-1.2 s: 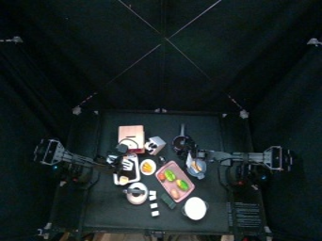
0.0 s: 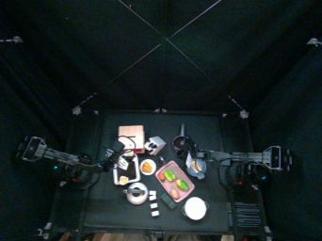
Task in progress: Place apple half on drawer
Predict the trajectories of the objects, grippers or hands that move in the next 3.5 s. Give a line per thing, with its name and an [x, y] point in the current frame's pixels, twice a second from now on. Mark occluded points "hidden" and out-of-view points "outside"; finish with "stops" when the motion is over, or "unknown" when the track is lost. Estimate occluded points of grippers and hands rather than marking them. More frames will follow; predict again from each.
apple half: [129, 154] [127, 149] [128, 138] [128, 132] [127, 131] [126, 133] [127, 135] [127, 135]
robot's left gripper: [129, 154] [128, 148] [127, 138] [127, 135] [128, 133] [127, 136] stops

